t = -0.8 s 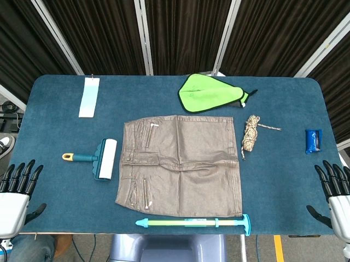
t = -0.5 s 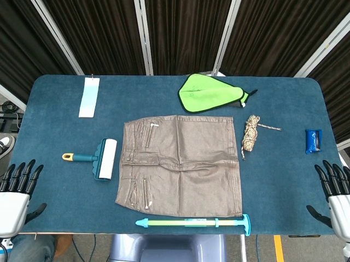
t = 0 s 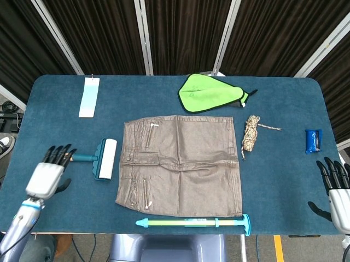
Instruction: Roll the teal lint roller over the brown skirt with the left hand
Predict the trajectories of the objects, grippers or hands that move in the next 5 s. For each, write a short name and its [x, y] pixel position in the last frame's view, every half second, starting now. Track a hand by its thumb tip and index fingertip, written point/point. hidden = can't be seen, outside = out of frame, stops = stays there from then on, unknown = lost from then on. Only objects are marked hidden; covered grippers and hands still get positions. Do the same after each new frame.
teal lint roller: [91, 159] [91, 159] [91, 159] [91, 157] [92, 154] [108, 153] [137, 155] [158, 162] [147, 158] [137, 154] [137, 155]
left robot hand: [70, 179]/[76, 149] [86, 165]/[94, 140] [87, 164]/[94, 143] [88, 161]/[94, 147] [91, 158]/[96, 148] [104, 155]/[111, 145] [133, 154]/[139, 146] [156, 161]/[160, 153] [146, 157]/[150, 149] [136, 154]/[140, 145] [136, 154]/[139, 146]
right robot hand: [308, 202]/[317, 161] [314, 200]/[325, 159] [314, 200]/[324, 158] [313, 200]/[324, 158] [313, 200]/[323, 158] [315, 198]/[326, 157] [318, 195]/[331, 154] [320, 194]/[335, 152] stops

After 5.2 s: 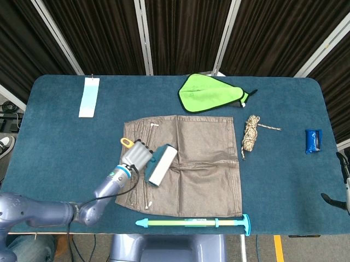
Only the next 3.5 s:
teal lint roller: [150, 161] [168, 170] [173, 173] [150, 158] [120, 150] [100, 148] [93, 152] [95, 152]
left robot hand: [149, 160]/[153, 152] [166, 169]/[170, 162] [172, 172]/[175, 164] [150, 159]/[153, 150] [122, 151]/[124, 142] [102, 148]/[104, 138] [88, 150]/[90, 134] [62, 160]/[60, 126]
right robot hand: [322, 194]/[337, 152] [323, 194]/[339, 153] [324, 194]/[340, 153] [323, 194]/[339, 153] [320, 195]/[335, 153] [318, 196]/[332, 154] [315, 197]/[327, 155] [313, 198]/[325, 156]

